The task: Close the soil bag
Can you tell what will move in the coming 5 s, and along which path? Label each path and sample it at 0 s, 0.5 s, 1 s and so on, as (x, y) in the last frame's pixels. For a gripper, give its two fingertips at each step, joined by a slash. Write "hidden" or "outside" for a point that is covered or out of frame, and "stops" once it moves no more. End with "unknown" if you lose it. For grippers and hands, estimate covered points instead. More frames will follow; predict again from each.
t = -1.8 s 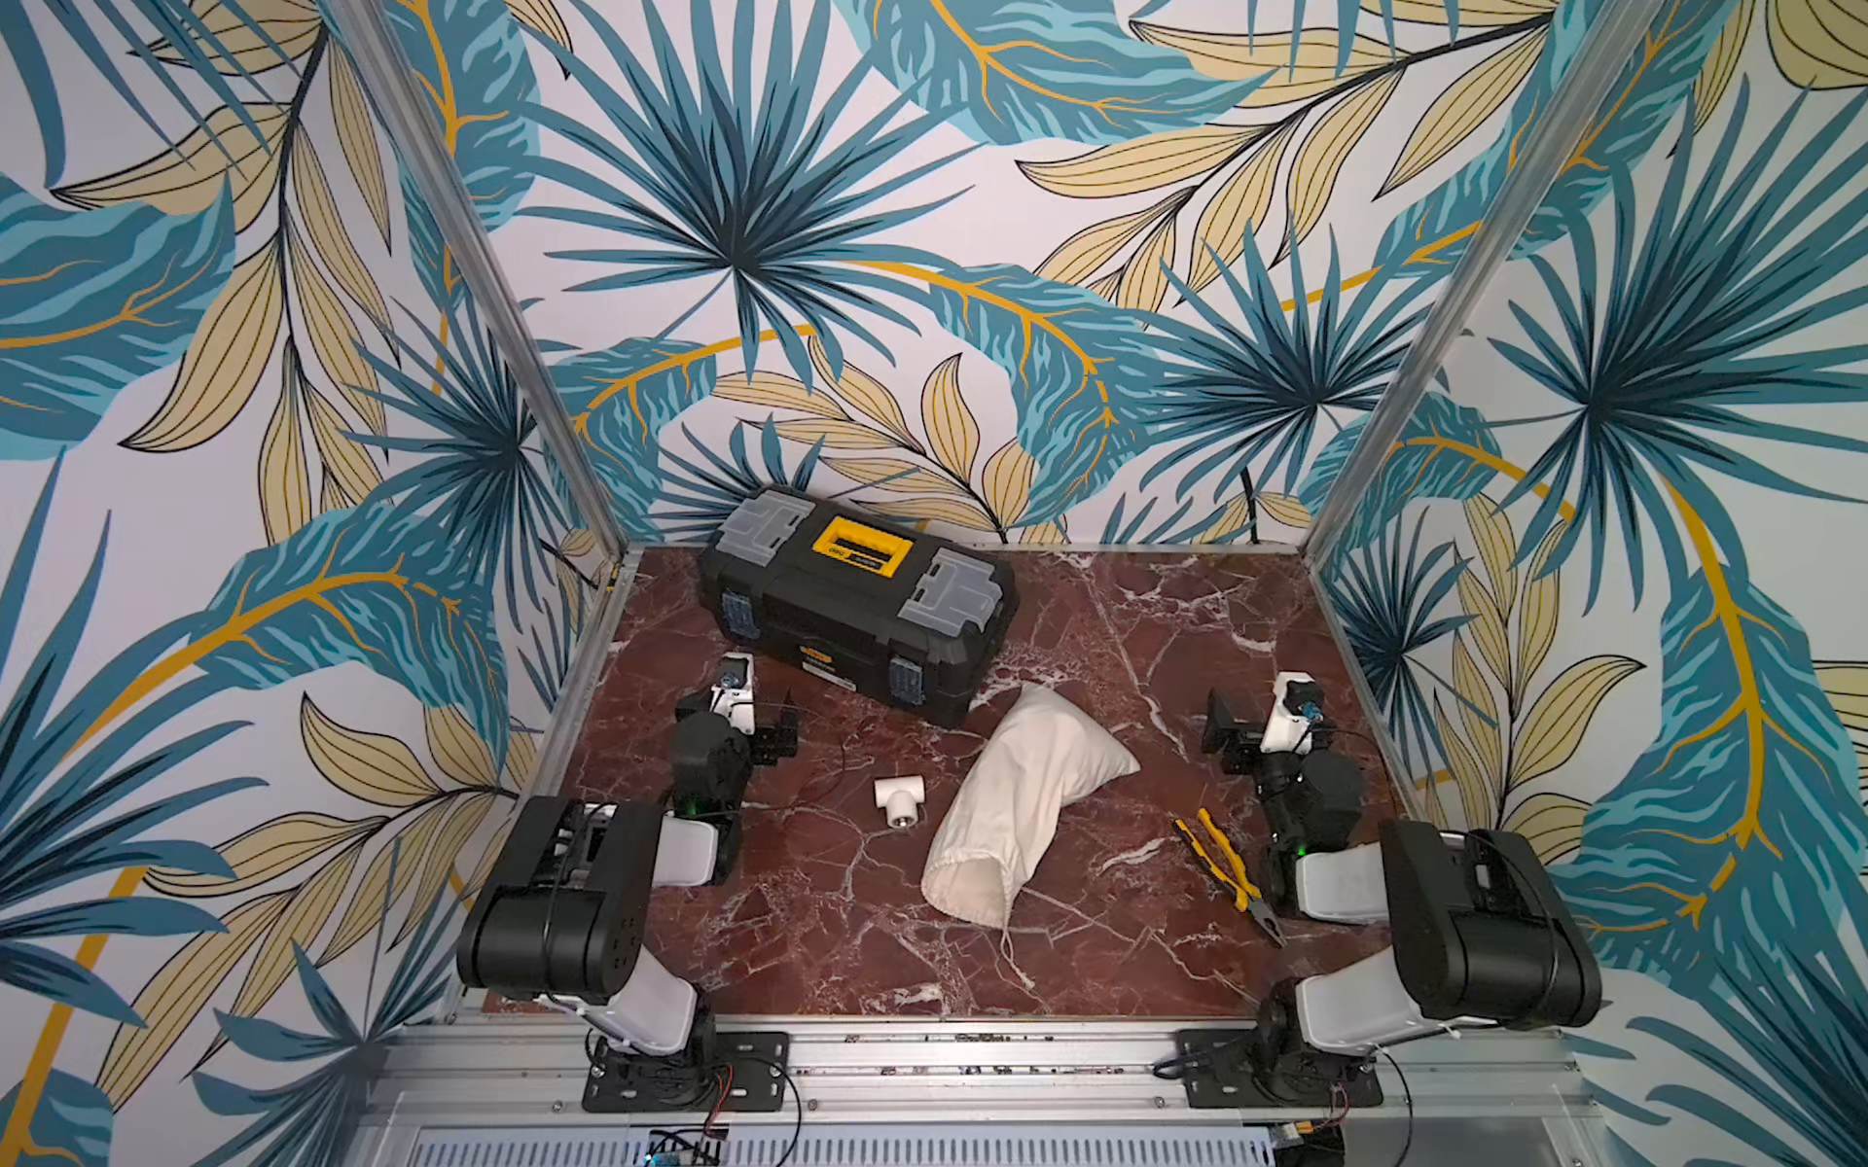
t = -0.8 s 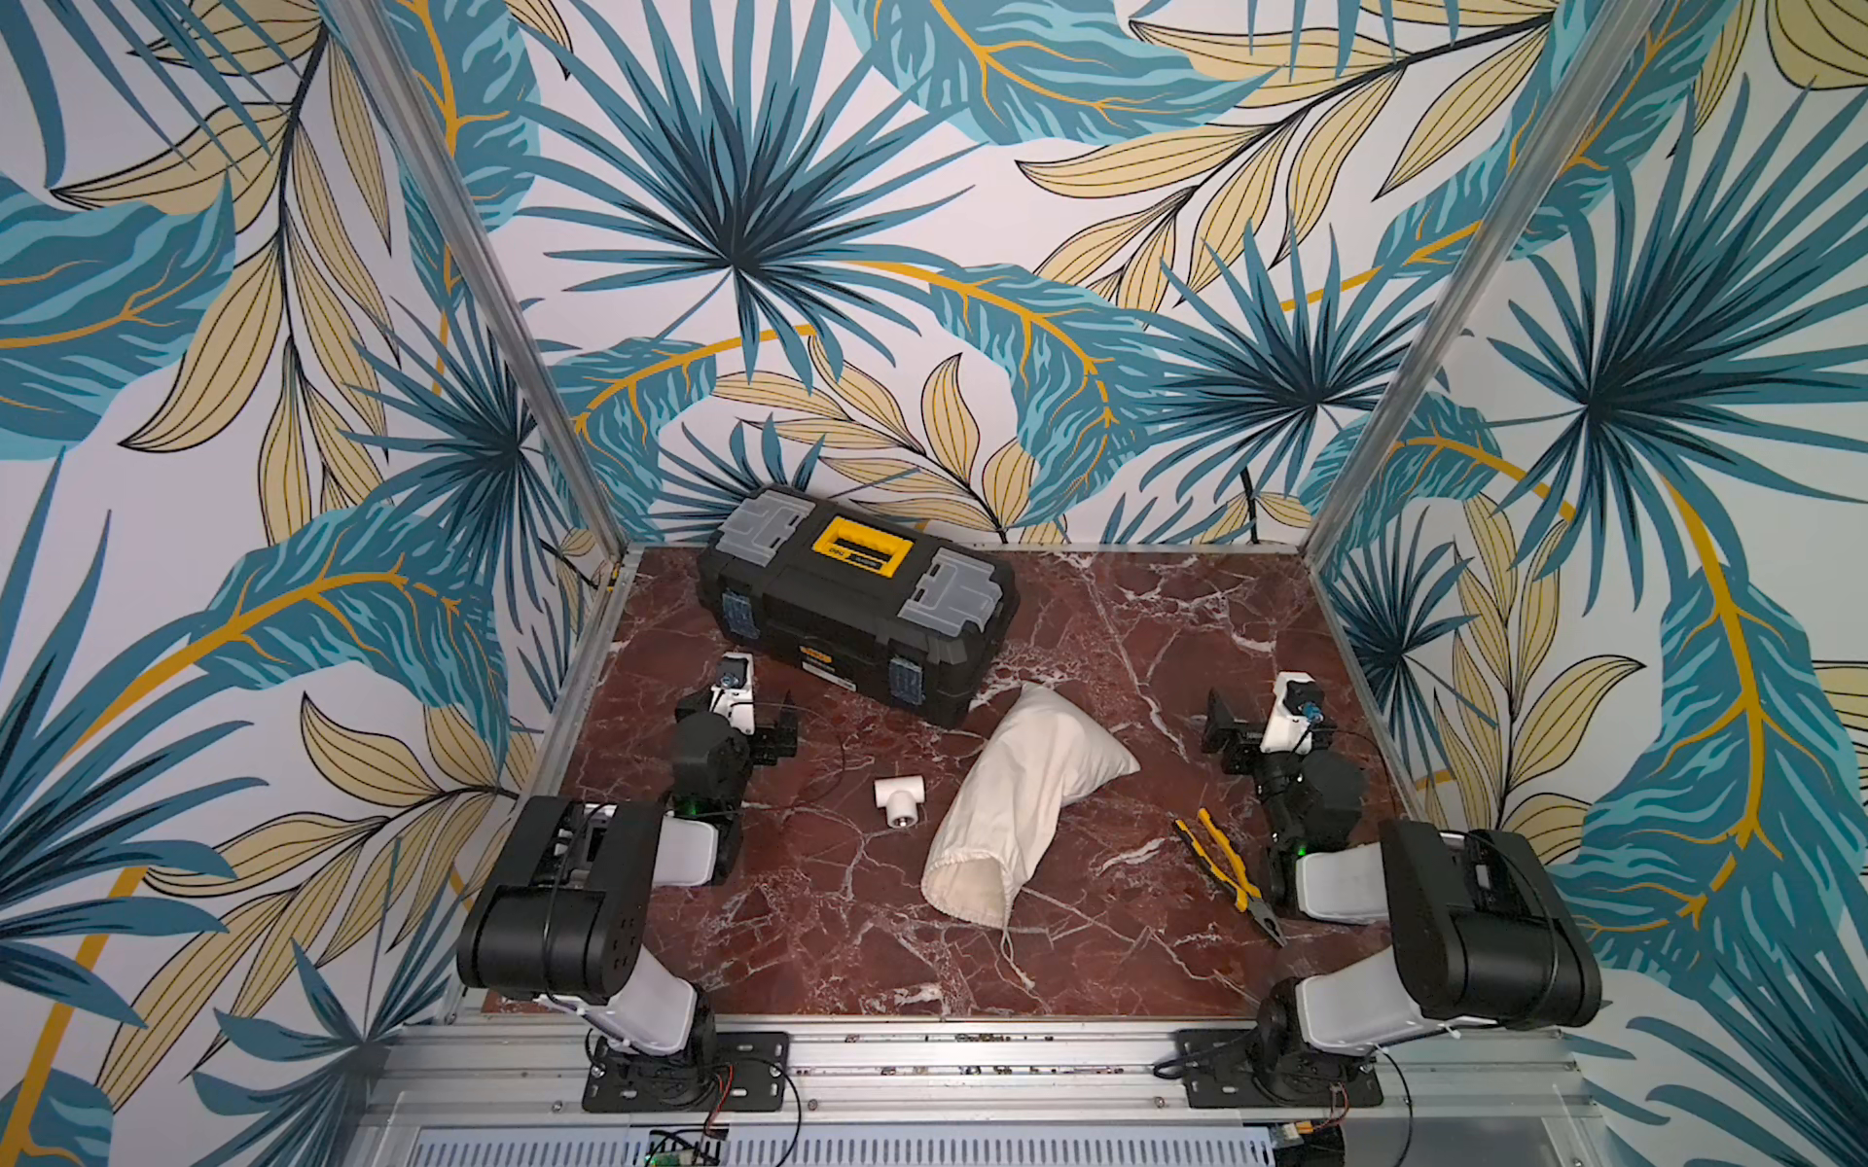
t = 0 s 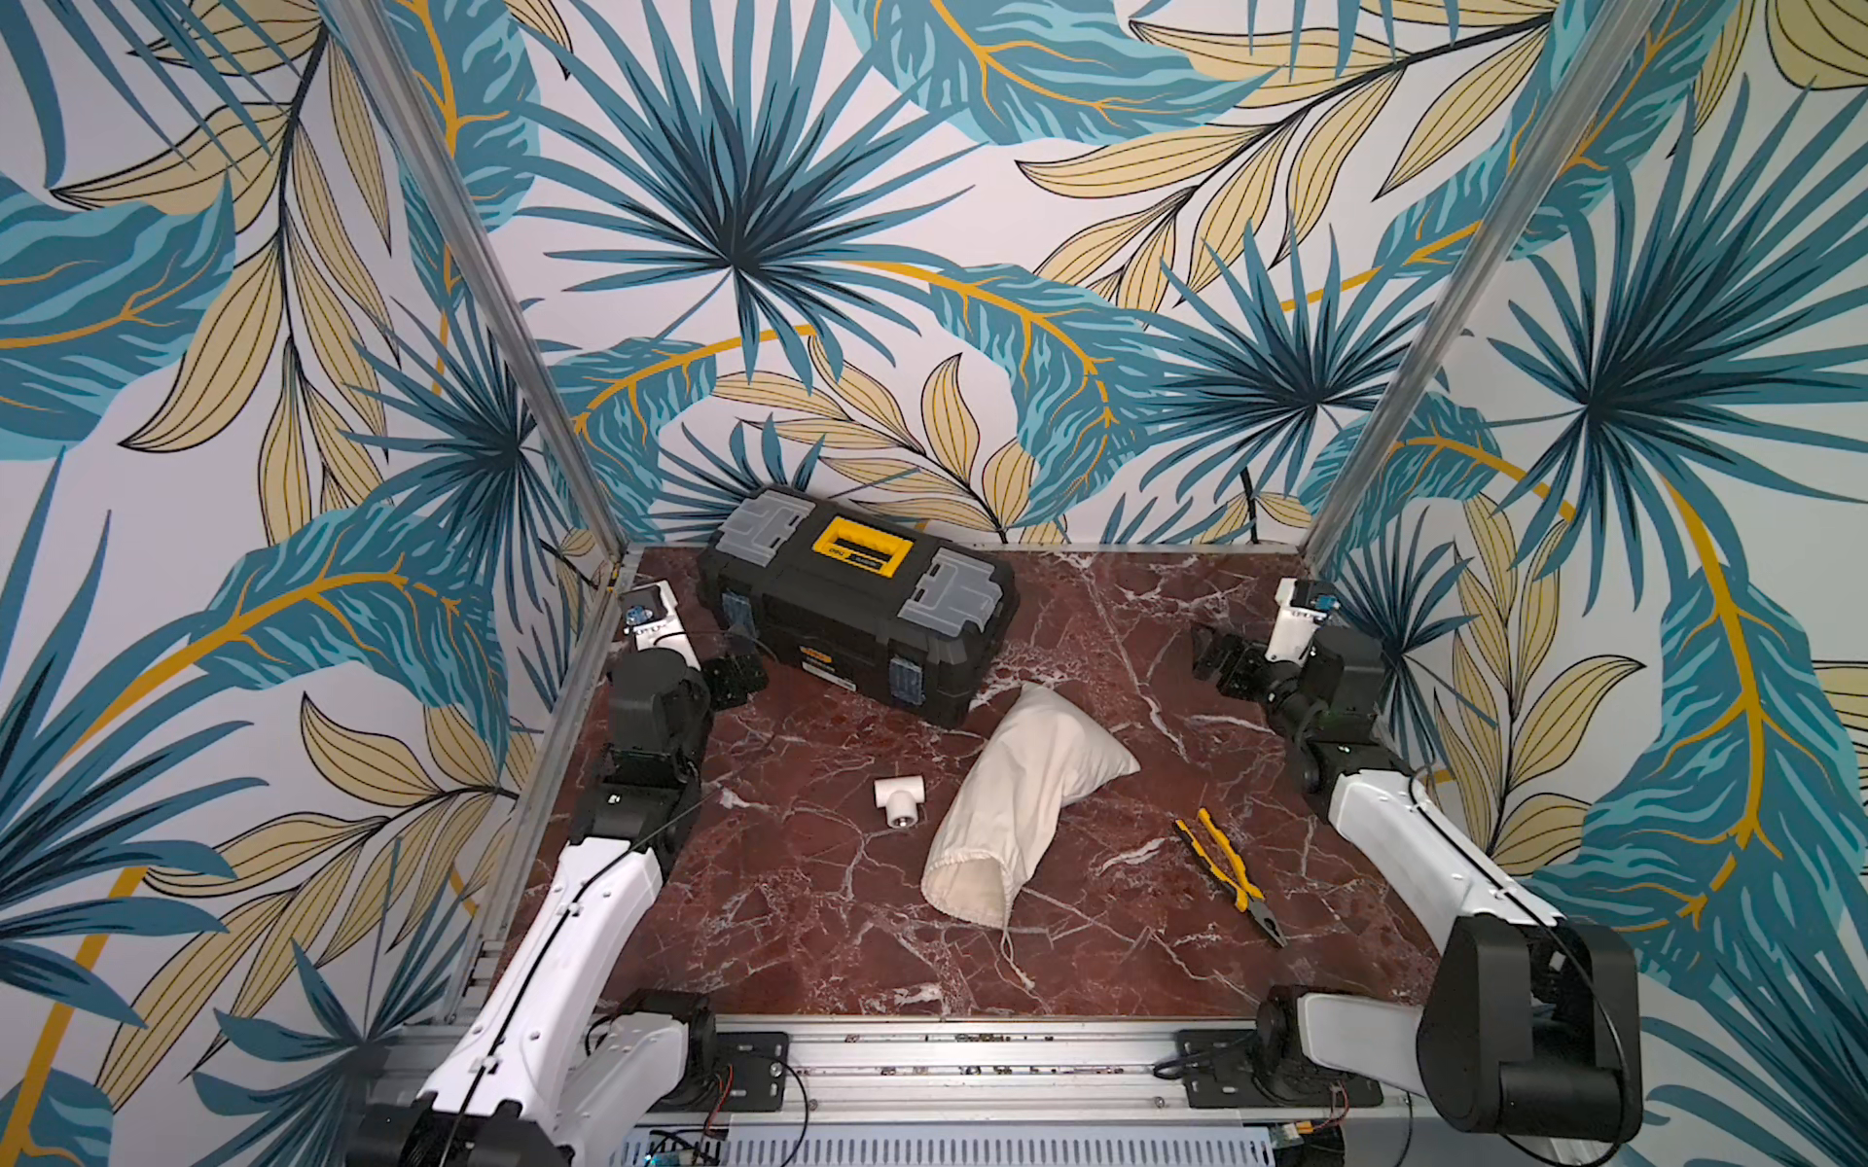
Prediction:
cream cloth drawstring bag: (1016, 796) (1016, 796) (1016, 796) (1016, 796) (1016, 796) (1018, 794) (1028, 789) (1045, 771) (1055, 757) stops
robot's left gripper: (667, 645)/(748, 626) (799, 760)/(875, 772) (863, 822)/(935, 867) (857, 827)/(928, 872) (849, 833)/(920, 877) (855, 835)/(925, 880) (875, 836)/(944, 884) (874, 786)/(947, 832) (940, 708)/(1009, 767) (973, 686)/(1036, 746) (989, 660)/(1051, 720)
robot's right gripper: (1192, 625)/(1254, 638) (1067, 714)/(1129, 700) (1016, 832)/(1081, 805) (995, 865)/(1062, 834) (972, 888)/(1042, 852) (994, 877)/(1045, 855) (1028, 848)/(1029, 848) (1062, 744)/(1063, 743) (1055, 692)/(1056, 692) stops

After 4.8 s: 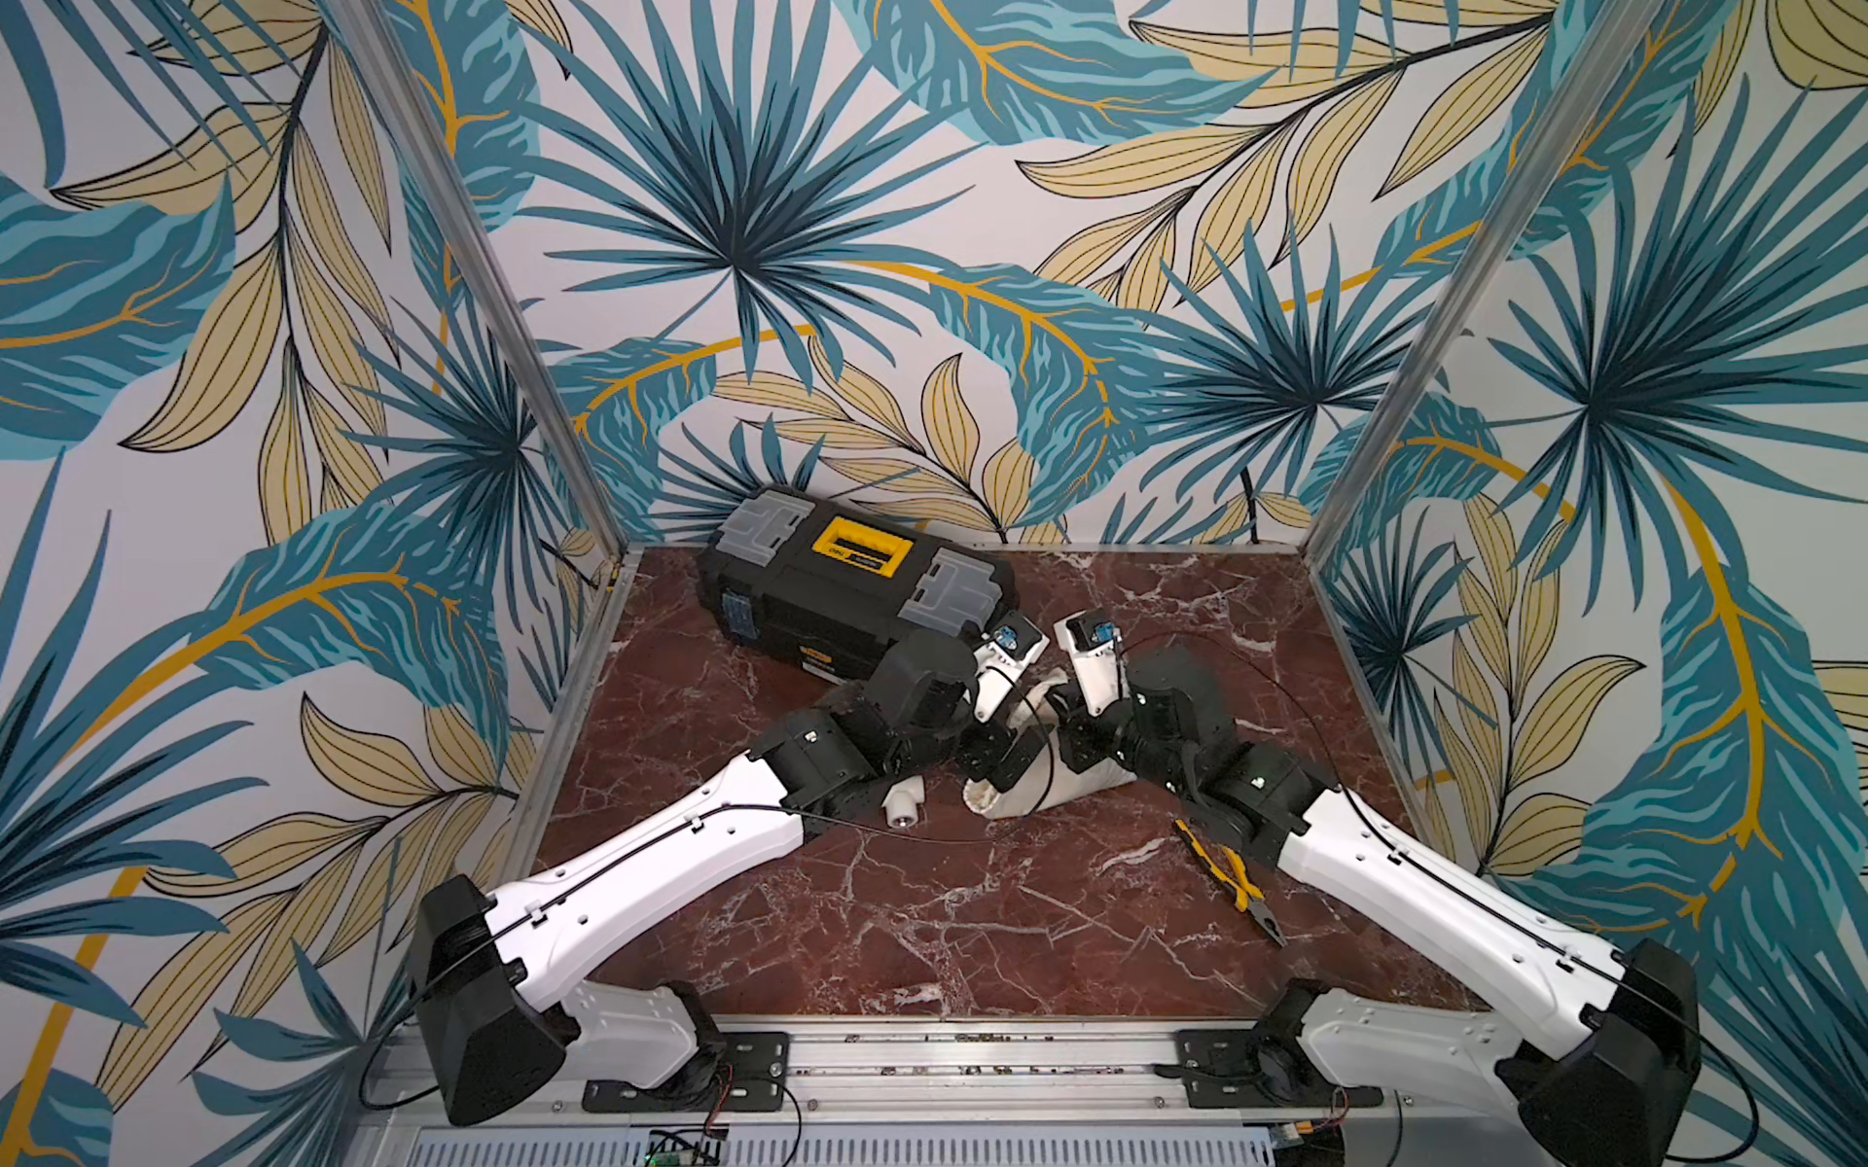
cream cloth drawstring bag: (1048, 753) (1046, 749) (1044, 744) (1042, 735) (1045, 735) (1019, 732) (1022, 733) (1025, 731) (1027, 730) (1018, 720) (999, 741)
robot's left gripper: (984, 668)/(1047, 729) (970, 654)/(1029, 709) (995, 649)/(1008, 661) (1005, 662)/(1007, 664) (1009, 659)/(1011, 660) (997, 653)/(1000, 655) (999, 670)/(1001, 671) (1013, 664)/(1015, 665) (1013, 661)/(1015, 662) (969, 656)/(971, 657) (940, 676)/(942, 677)
robot's right gripper: (1046, 689)/(1047, 689) (1049, 684)/(1050, 684) (1049, 684)/(1051, 683) (1041, 690)/(1070, 680) (1050, 694)/(1051, 694) (1050, 655)/(1050, 655) (1048, 656)/(1078, 648) (1046, 675)/(1088, 665) (1052, 691)/(1066, 688) (1084, 657)/(1085, 657) (1078, 667)/(1079, 666)

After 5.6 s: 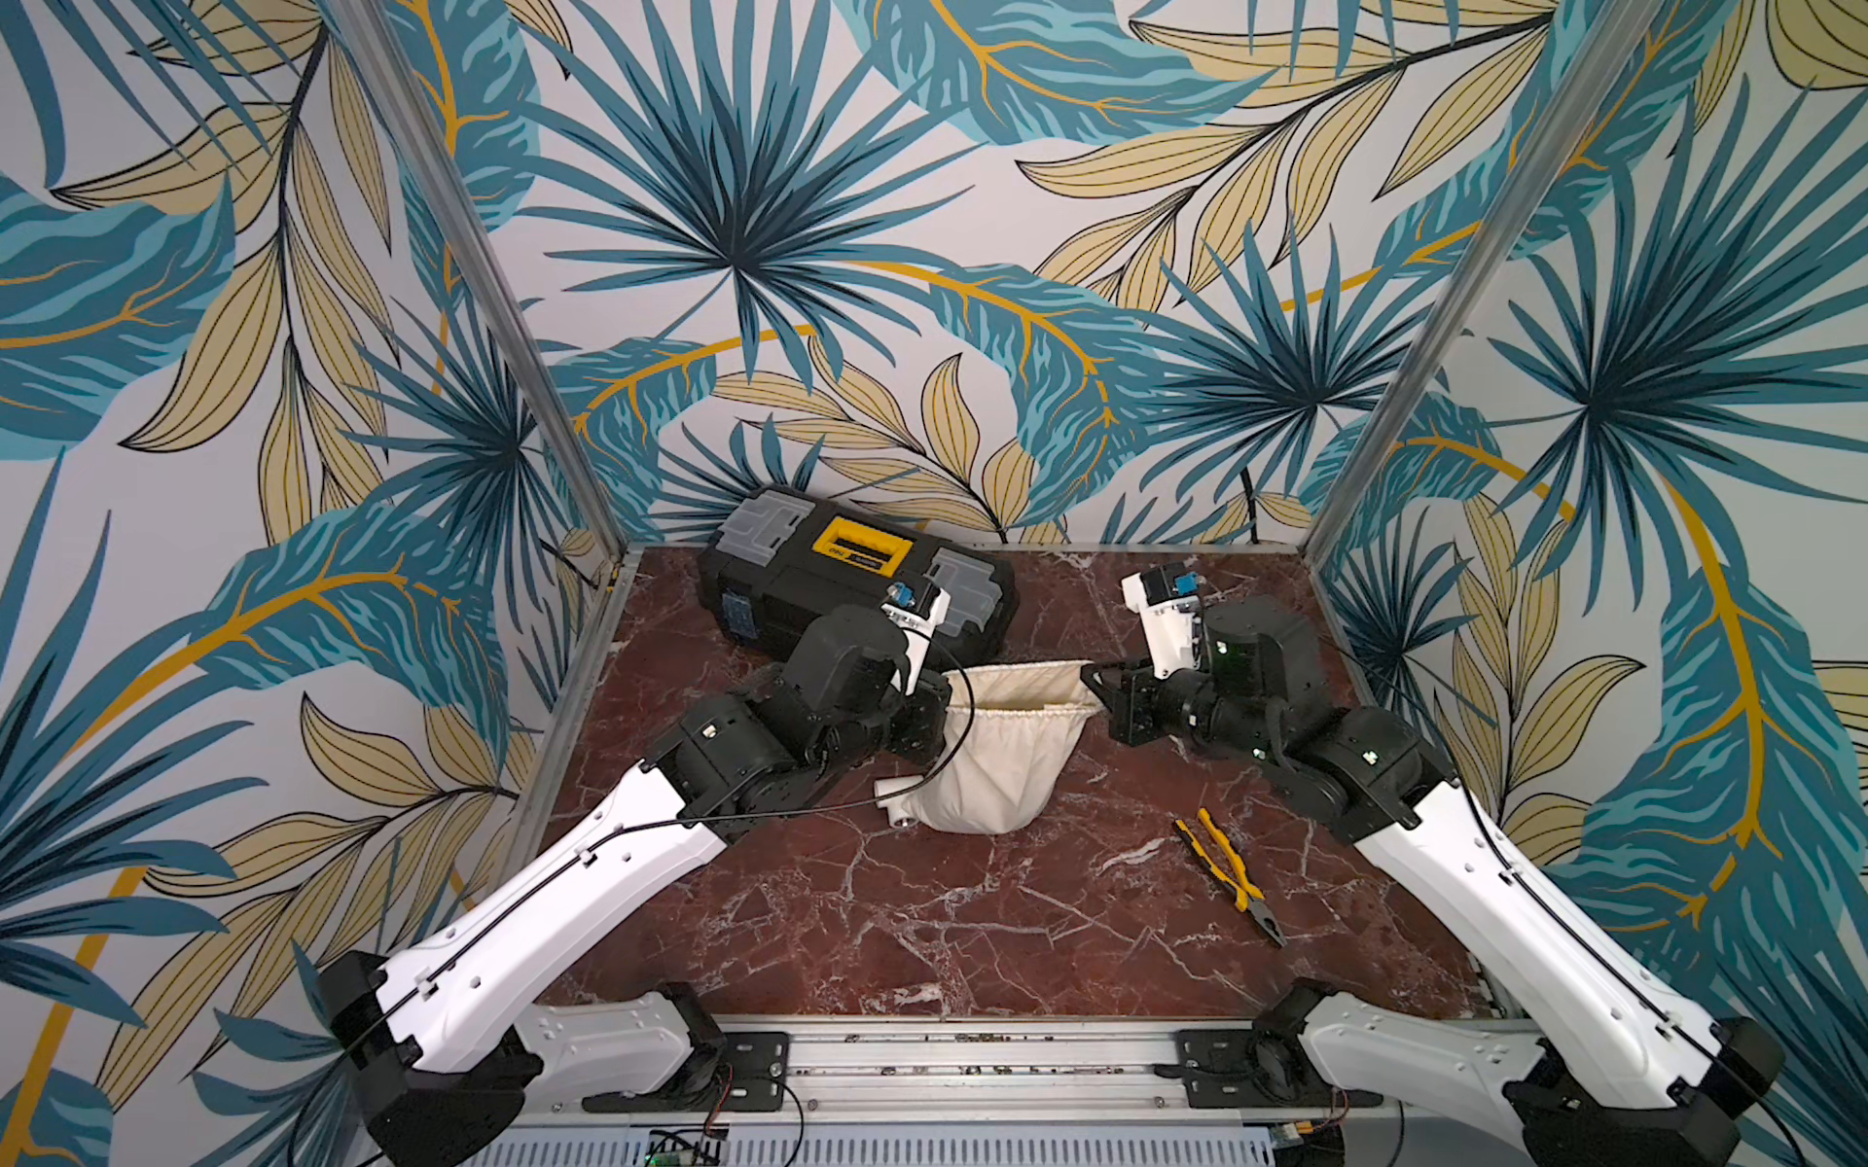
cream cloth drawstring bag: (998, 747) (1022, 756) (1024, 761) (1026, 756) (1027, 751) (1027, 751) (1027, 753) stops
robot's left gripper: (940, 684)/(942, 685) (945, 699)/(947, 700) (950, 693)/(953, 694) (963, 693)/(965, 694) (974, 669)/(976, 670) stops
robot's right gripper: (1085, 672)/(1086, 671) (1085, 689)/(1085, 689) (1078, 696)/(1089, 693) (1080, 692)/(1115, 675) (1044, 713)/(1070, 674) (1044, 732)/(1068, 697) (1036, 747)/(1054, 721) (1064, 733)/(1065, 732) (1059, 728)/(1063, 722) (1058, 721)/(1059, 721) (1149, 633)/(1149, 633)

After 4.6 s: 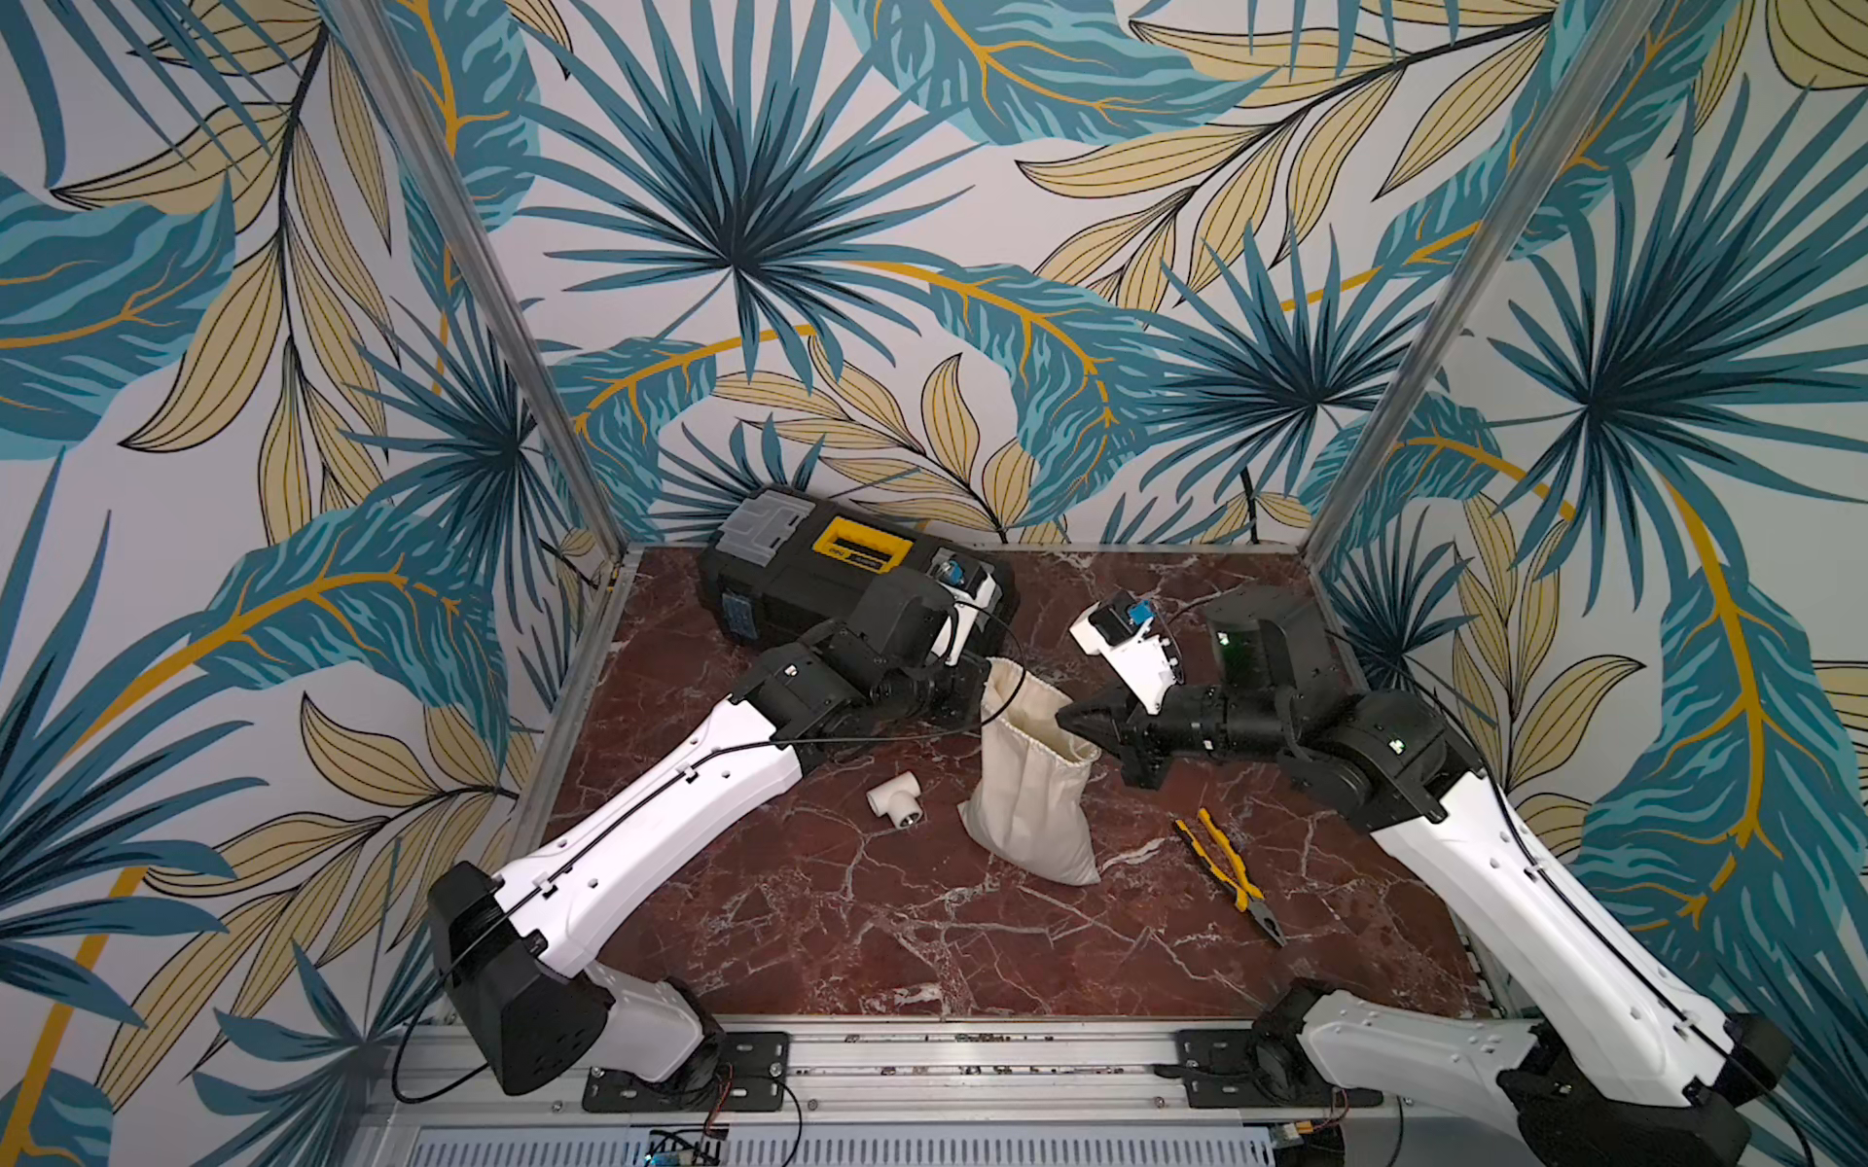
cream cloth drawstring bag: (1030, 776) (1040, 759) (1030, 744) (1016, 743) (1010, 744) (1007, 743) (1020, 737) (1039, 735) stops
robot's left gripper: (978, 673)/(980, 674) (964, 670)/(965, 670) (947, 672)/(949, 673) (936, 681)/(938, 681) (925, 691)/(927, 692) (906, 670)/(936, 681) (914, 641)/(968, 667) (1011, 608)/(1053, 664) (1060, 607)/(1092, 662) (1086, 608)/(1103, 642) (1096, 627)/(1101, 637)
robot's right gripper: (1059, 719)/(1059, 718) (1167, 617)/(1167, 617) (1176, 604)/(1176, 604) (1170, 597)/(1171, 597) (1161, 600)/(1161, 600) (1125, 583)/(1125, 583) (1096, 560)/(1096, 560) (1090, 563)/(1090, 563) stops

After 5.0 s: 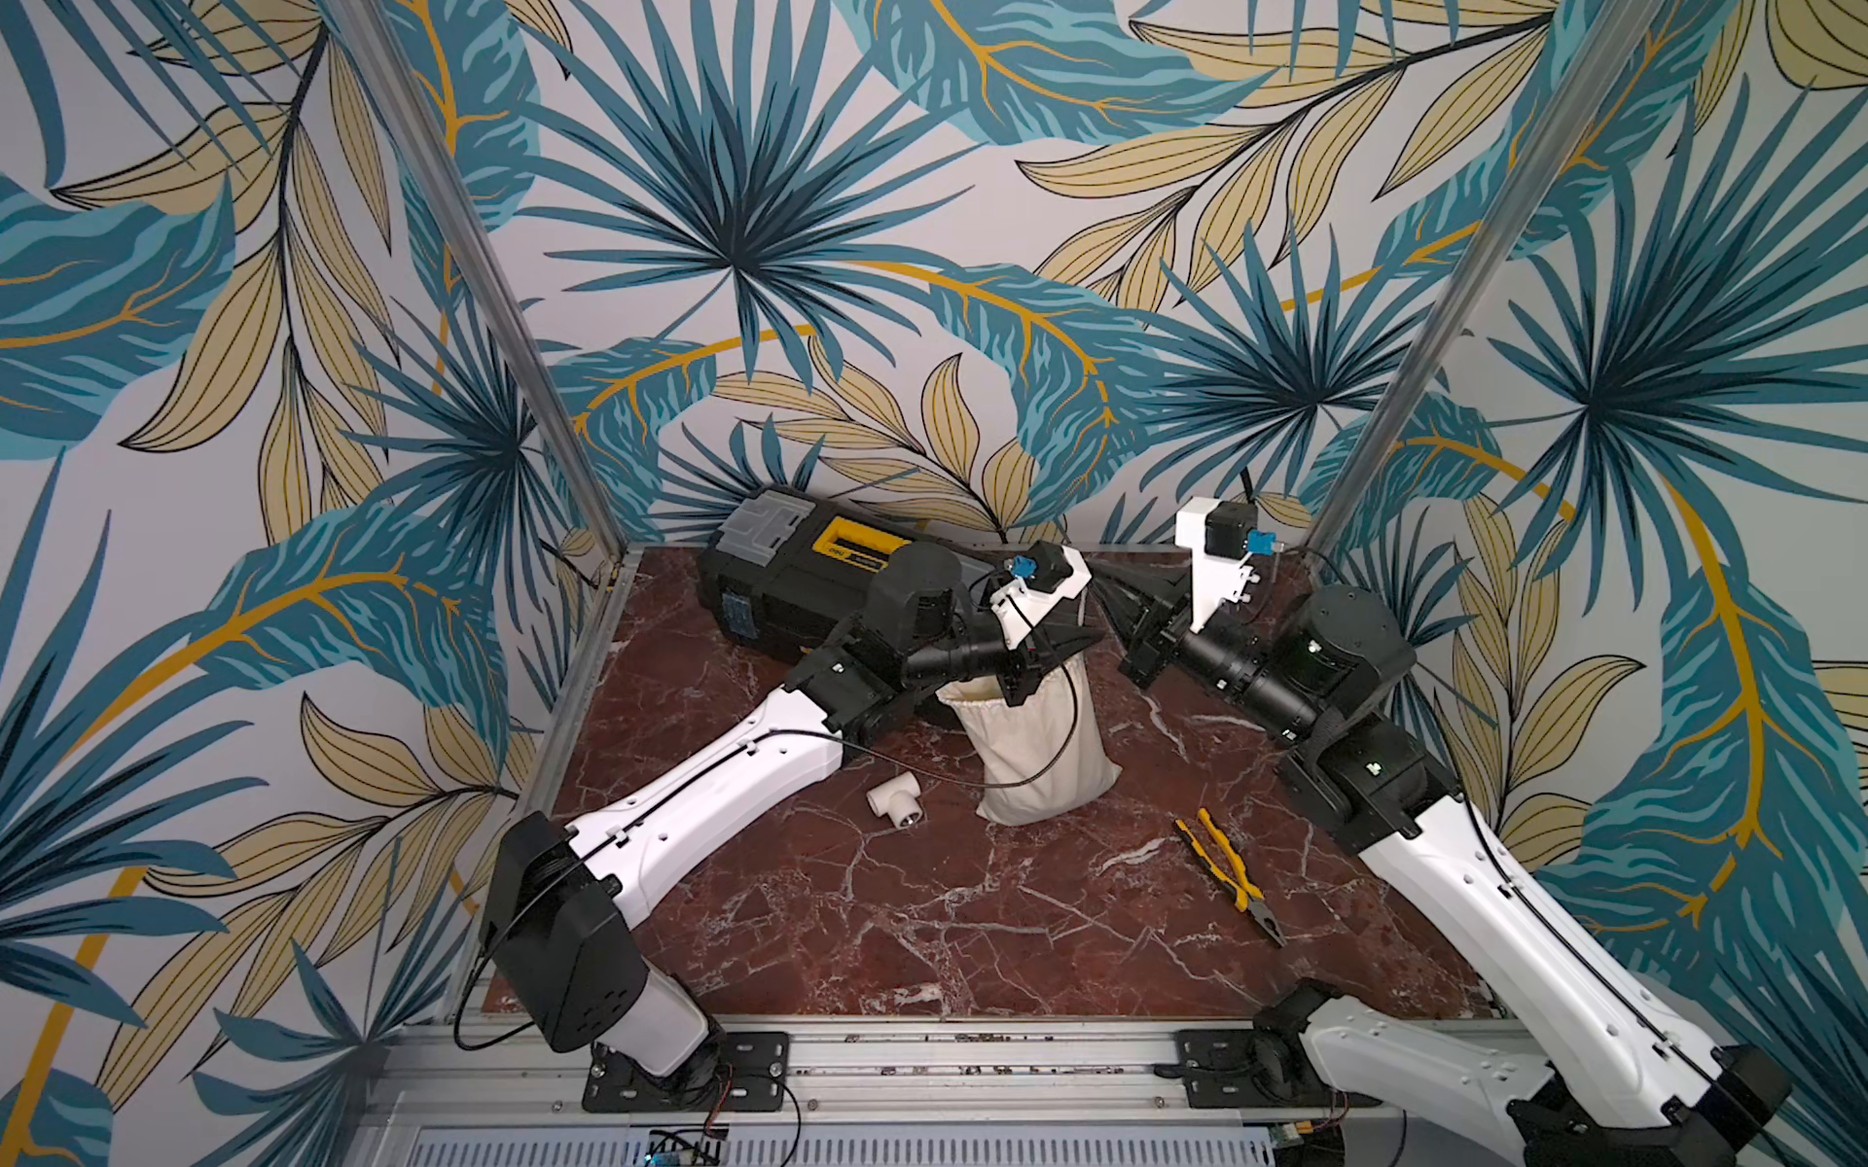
cream cloth drawstring bag: (1036, 735) (1027, 732) (1020, 735) (1009, 735) (1000, 738) (988, 738) (980, 740) (977, 747) (974, 761) stops
robot's left gripper: (1096, 627)/(1101, 637) (1085, 629)/(1088, 635) (1068, 642)/(1072, 648) (1049, 642)/(1052, 648) (1034, 644)/(1038, 651) (1017, 645)/(1021, 652) (1002, 641)/(1006, 647) (997, 655)/(998, 658) (985, 680)/(987, 683) (964, 703)/(966, 706) (965, 699)/(967, 702)
robot's right gripper: (1083, 567)/(1083, 567) (1096, 558)/(1096, 558) (1124, 547)/(1124, 547) (1135, 538)/(1135, 538) (1157, 508)/(1157, 508) (1155, 488)/(1155, 488) (1148, 483)/(1148, 483) (1156, 499)/(1156, 498) (1153, 528)/(1153, 528) (1123, 587)/(1123, 587) (1103, 641)/(1103, 641)

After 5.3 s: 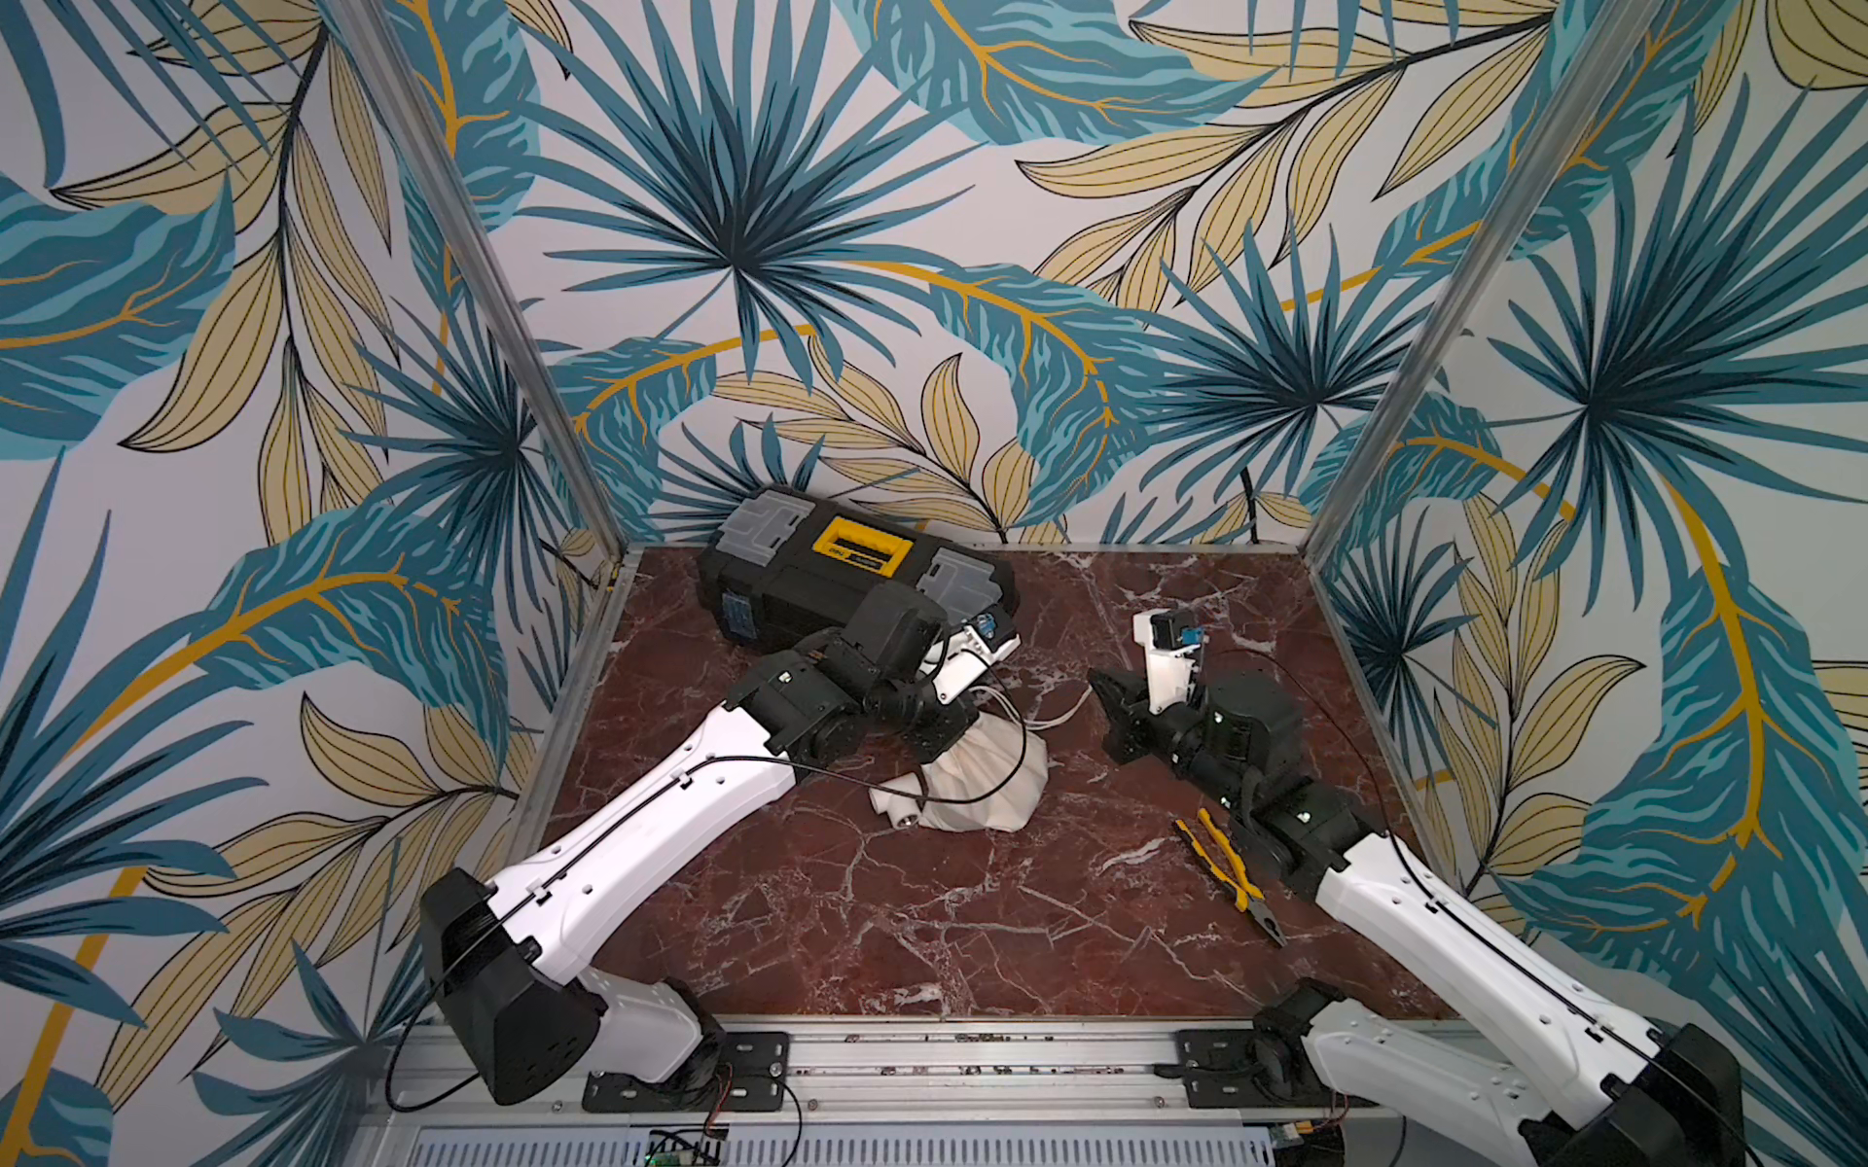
robot's left gripper: (967, 701)/(969, 704) (971, 704)/(973, 707) (972, 705)/(974, 708) (972, 706)/(974, 708) (975, 698)/(977, 700) (979, 691)/(981, 693) (977, 690)/(979, 692) (969, 684)/(971, 687) (955, 708)/(957, 710) (979, 730)/(981, 732) (967, 732)/(990, 753)
robot's right gripper: (1091, 675)/(1091, 675) (1063, 725)/(1089, 713) (1062, 750)/(1101, 714) (1015, 780)/(1048, 714) (992, 771)/(1019, 702) (980, 781)/(1000, 713) (980, 771)/(995, 724) (988, 746)/(989, 746) (1002, 754)/(1003, 754) (1022, 746)/(1023, 745) (1027, 739)/(1027, 738)

